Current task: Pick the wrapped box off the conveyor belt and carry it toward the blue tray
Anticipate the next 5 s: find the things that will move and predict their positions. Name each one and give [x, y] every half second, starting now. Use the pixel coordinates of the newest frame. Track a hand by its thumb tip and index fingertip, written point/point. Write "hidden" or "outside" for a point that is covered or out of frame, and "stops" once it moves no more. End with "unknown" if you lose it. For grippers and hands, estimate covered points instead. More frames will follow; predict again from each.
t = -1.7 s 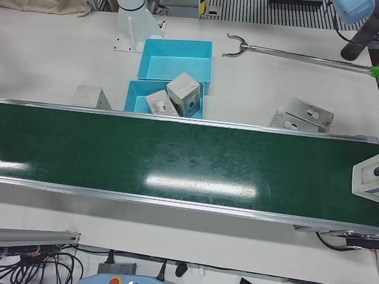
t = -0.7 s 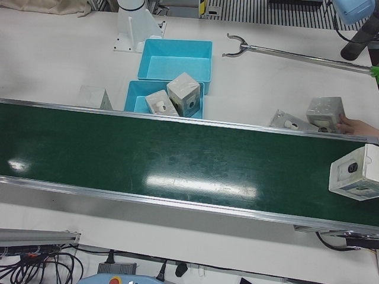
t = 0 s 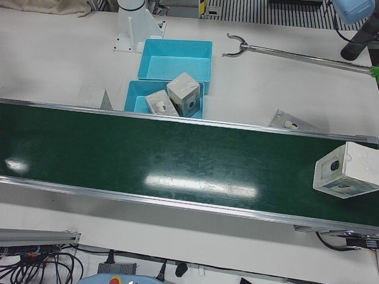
white wrapped box: [347, 170] [336, 168] [325, 167] [313, 165] [301, 164] [288, 162] [276, 161] [264, 160] [252, 158] [239, 157] [227, 155]

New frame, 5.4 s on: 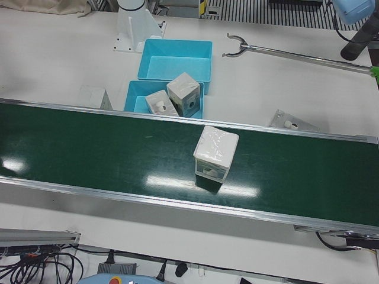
white wrapped box: [216, 154] [203, 152] [190, 151] [178, 150] [167, 148] [155, 147] [144, 146] [132, 144] [121, 143] [110, 142] [99, 140]

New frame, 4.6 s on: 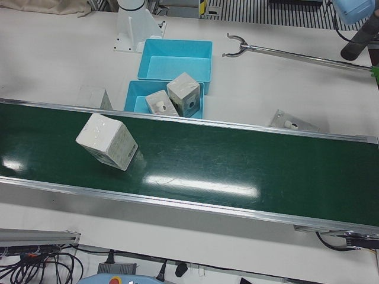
white wrapped box: [107, 141] [96, 140] [85, 139] [75, 137] [64, 136] [54, 135] [44, 134] [34, 133] [24, 131] [16, 130] [8, 130]

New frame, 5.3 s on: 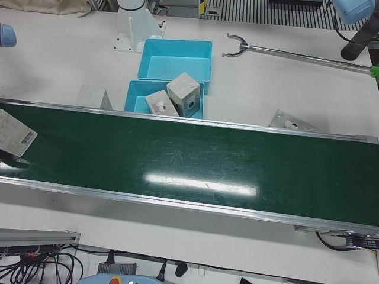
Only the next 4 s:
white wrapped box: [4, 129] [2, 128] [1, 127] [2, 113] [6, 92] [26, 74] [73, 64] [108, 61] [145, 82]
white five-fingered robot hand: outside outside outside outside outside [19, 52]/[21, 93] [68, 43]/[67, 80] [106, 37]/[103, 73] [124, 35]/[123, 76]

